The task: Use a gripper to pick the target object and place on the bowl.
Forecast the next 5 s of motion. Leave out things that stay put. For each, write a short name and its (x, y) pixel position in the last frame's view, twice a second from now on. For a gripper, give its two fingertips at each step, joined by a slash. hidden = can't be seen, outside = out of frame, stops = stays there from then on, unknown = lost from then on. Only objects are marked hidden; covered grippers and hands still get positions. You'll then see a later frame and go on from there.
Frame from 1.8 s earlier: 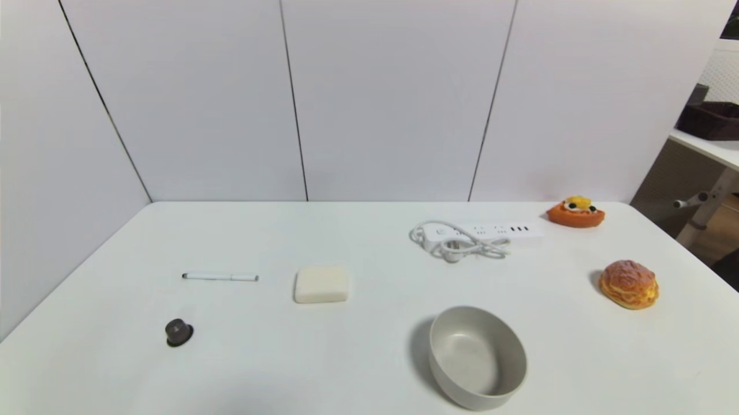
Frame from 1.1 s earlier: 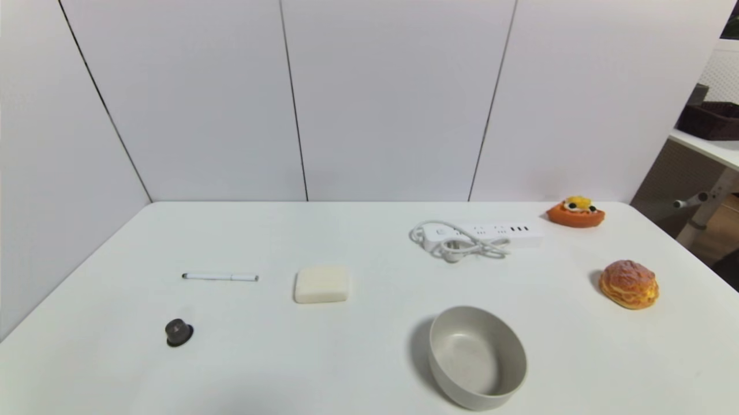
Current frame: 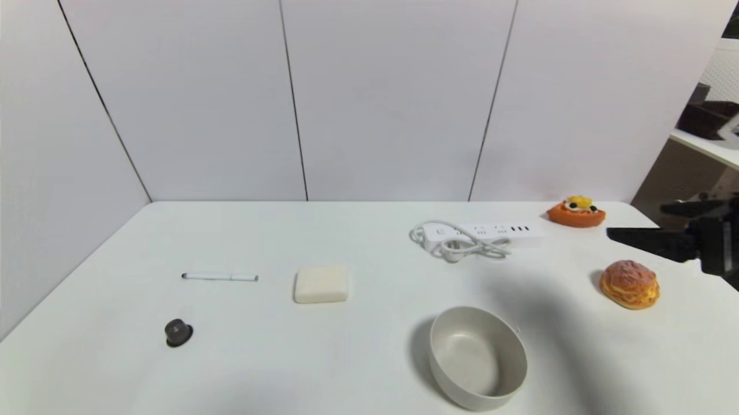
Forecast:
robot's right gripper: (616, 230)/(669, 208) (547, 235)/(558, 198) (518, 247)/(511, 206) (501, 240)/(494, 203) (492, 251)/(485, 215) (492, 254)/(485, 218) (486, 247)/(482, 210) (485, 250)/(481, 215) (485, 253)/(482, 218) (485, 253)/(482, 219) (483, 245)/(482, 225)

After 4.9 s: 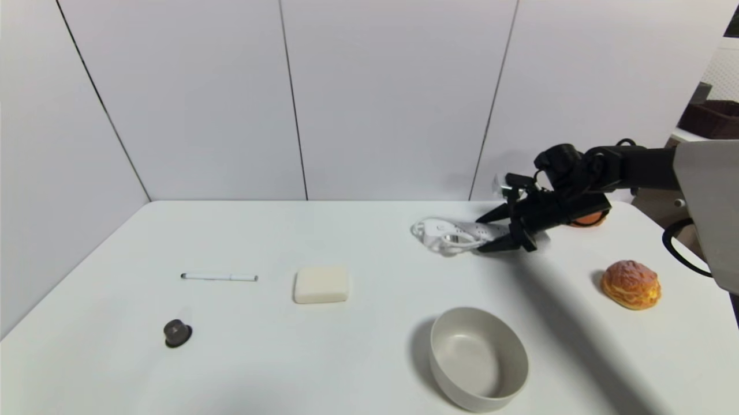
white power strip: (478, 235) (483, 237) (488, 239) (491, 234) (502, 227) (509, 242) (508, 284) (504, 326) (495, 342) (484, 337) (478, 334)
robot's right gripper: (483, 247)/(481, 223) (484, 245)/(482, 225) (488, 246)/(486, 227) (491, 239)/(488, 220) (501, 229)/(497, 210) (513, 244)/(506, 220) (519, 291)/(505, 258) (520, 343)/(501, 304) (511, 355)/(492, 314) (498, 346)/(479, 307) (499, 353)/(473, 299)

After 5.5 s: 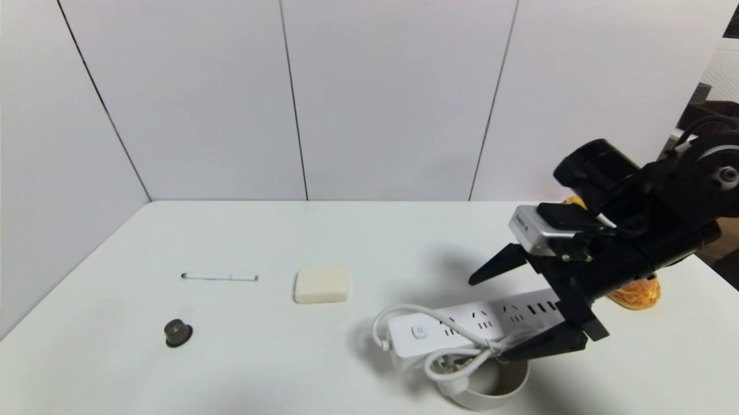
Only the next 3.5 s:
robot's right gripper: (507, 346)/(478, 281) (606, 280)/(585, 212) (732, 278)/outside outside outside outside outside outside

